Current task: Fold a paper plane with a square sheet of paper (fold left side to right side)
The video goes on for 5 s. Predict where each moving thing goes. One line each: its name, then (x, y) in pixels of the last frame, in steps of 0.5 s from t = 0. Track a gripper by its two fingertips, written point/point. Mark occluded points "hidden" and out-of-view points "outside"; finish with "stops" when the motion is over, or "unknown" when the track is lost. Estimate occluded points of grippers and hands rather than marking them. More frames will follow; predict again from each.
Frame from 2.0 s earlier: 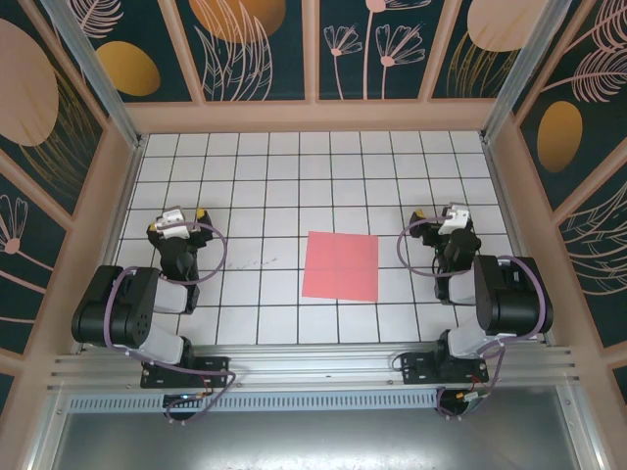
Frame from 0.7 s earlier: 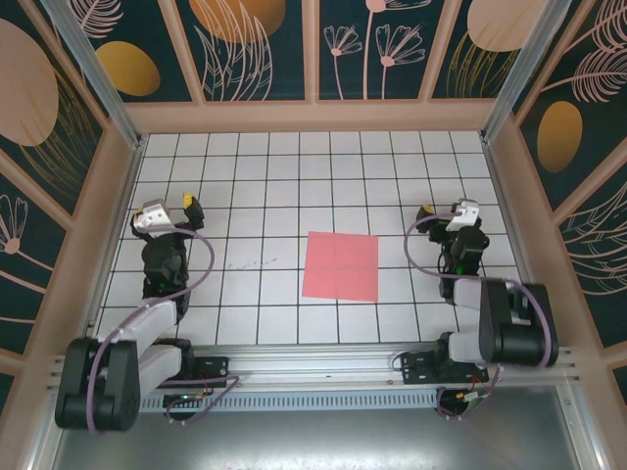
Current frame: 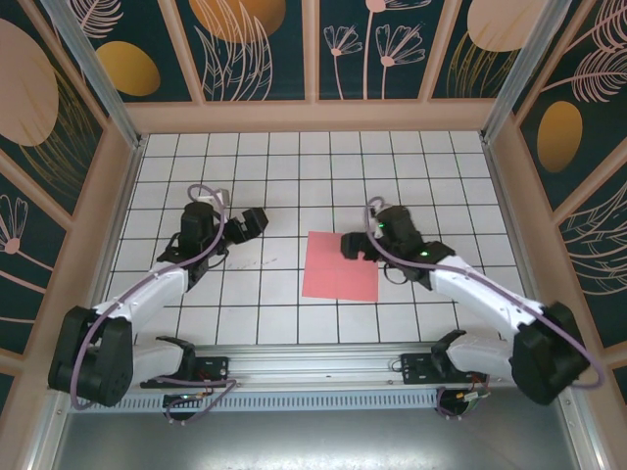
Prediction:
pink square paper sheet: (341, 266) (338, 259) (336, 251) (334, 245) (334, 245) (334, 245) (333, 245) (331, 245) (327, 245) (348, 218) (349, 197)
robot's left gripper: (240, 221)/(263, 211) (249, 223)/(271, 213) (247, 222)/(270, 211) (252, 219)/(272, 209) (297, 237)/(309, 229) (313, 254)/(324, 246) (311, 259)/(323, 252) (311, 259)/(322, 253) (310, 254)/(321, 247) (275, 212)/(291, 201) (287, 170)/(295, 171)
robot's right gripper: (346, 244)/(377, 240) (328, 266)/(358, 257) (325, 260)/(356, 251) (316, 236)/(347, 230) (330, 218)/(360, 213) (329, 224)/(359, 219) (330, 227)/(360, 223) (327, 230)/(351, 226) (325, 238)/(337, 235) (339, 217)/(344, 217) (360, 170)/(362, 168)

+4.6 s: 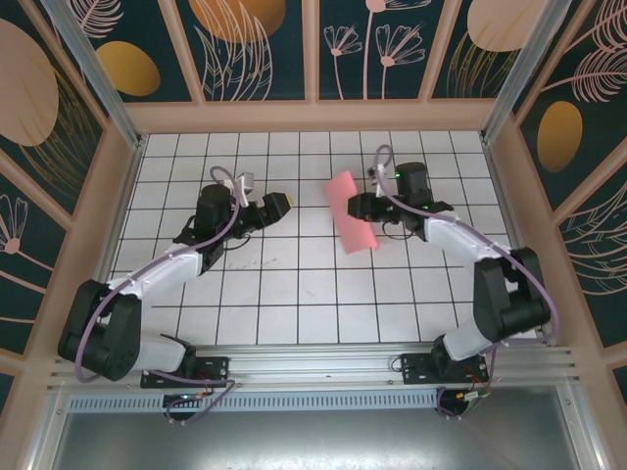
pink square paper sheet: (353, 212) (348, 193) (344, 173) (339, 154) (333, 186) (327, 218) (326, 225) (326, 225) (326, 225) (330, 225) (335, 224)
robot's left gripper: (274, 207)/(291, 198) (291, 161)/(296, 165) (318, 152)/(314, 164) (318, 159)/(318, 159) (315, 187)/(315, 187) (307, 223)/(307, 223) (306, 223)/(306, 223) (306, 223)/(307, 222) (305, 222)/(313, 219) (321, 210)/(331, 204) (329, 216)/(338, 210)
robot's right gripper: (344, 207)/(349, 207) (360, 163)/(361, 160) (344, 153)/(345, 149) (356, 147)/(363, 143) (375, 180)/(398, 183) (374, 216)/(387, 219) (351, 226)/(352, 226) (345, 226)/(346, 226) stops

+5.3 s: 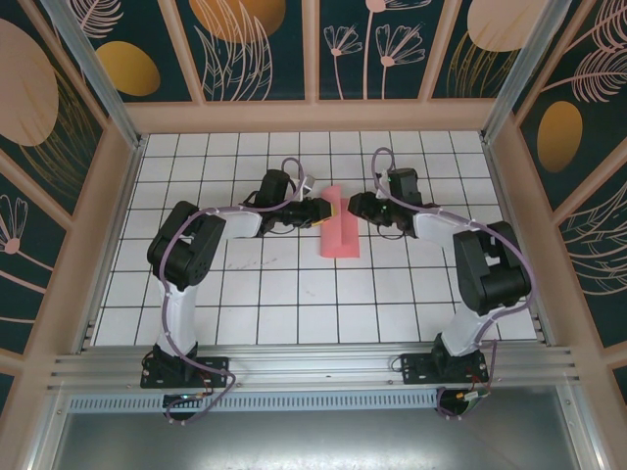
robot's left gripper: (330, 215)/(336, 211) (332, 214)/(335, 211) (330, 215)/(335, 211) (316, 213)/(329, 208) (319, 217)/(332, 212) (323, 217)/(333, 214) stops
robot's right gripper: (348, 207)/(357, 210) (338, 208)/(345, 213) (338, 214)/(339, 214) (344, 219)/(345, 219) (349, 222)/(349, 222) (350, 222)/(352, 223) (361, 214)/(374, 219) (371, 217)/(390, 227) stops

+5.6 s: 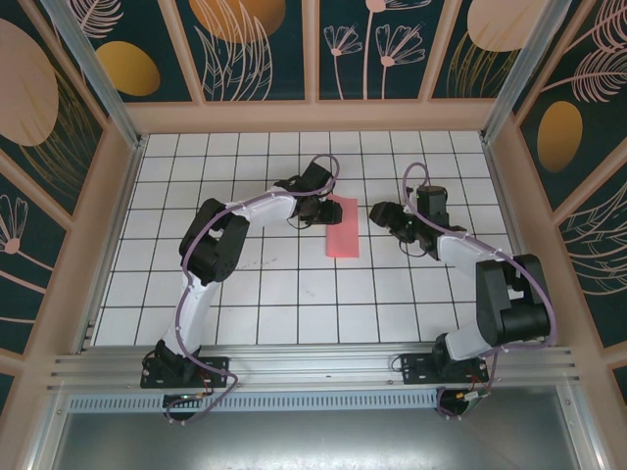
robot's left gripper: (325, 217)/(338, 217) (325, 217)/(338, 217) (325, 217)/(338, 217) (323, 216)/(342, 216) (329, 191)/(341, 190) (342, 217)/(349, 216) (337, 225)/(344, 224) (328, 225)/(334, 224) (322, 215)/(327, 214) (340, 222)/(345, 221) (339, 224)/(344, 223)
robot's right gripper: (370, 215)/(384, 222) (353, 222)/(354, 222) (354, 230)/(354, 231) stops

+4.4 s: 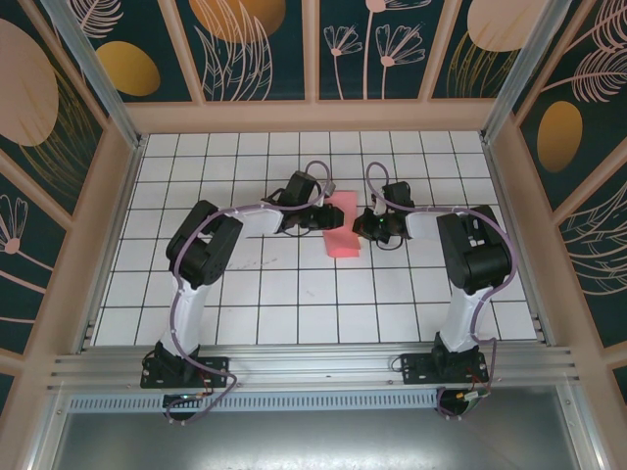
robot's left gripper: (341, 219)/(345, 219) (339, 224)/(344, 223) (339, 224)/(344, 223) (339, 224)/(344, 223) (339, 222)/(344, 222) (338, 228)/(342, 228) (337, 235)/(337, 235) (335, 246)/(335, 246) (333, 259)/(334, 259) (329, 222)/(329, 222) (334, 222)/(334, 222)
robot's right gripper: (353, 231)/(353, 231) (353, 230)/(353, 231) (348, 210)/(349, 210) (342, 216)/(342, 216) stops

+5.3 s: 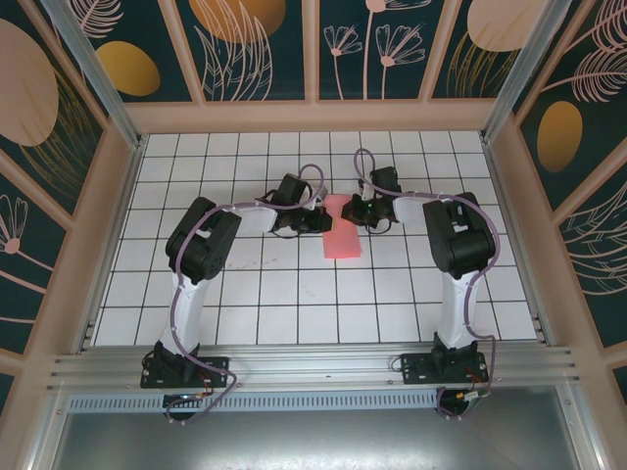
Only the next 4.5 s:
robot's left gripper: (334, 225)/(334, 225) (334, 225)/(334, 225) (334, 225)/(334, 225) (333, 223)/(335, 223) (336, 213)/(338, 213) (334, 215)/(335, 215) (331, 207)/(332, 207) (322, 190)/(323, 190) (311, 191)/(313, 190) (336, 215)/(337, 215)
robot's right gripper: (341, 217)/(342, 217) (342, 209)/(345, 210) (344, 244)/(345, 244) (346, 249)/(346, 249) stops

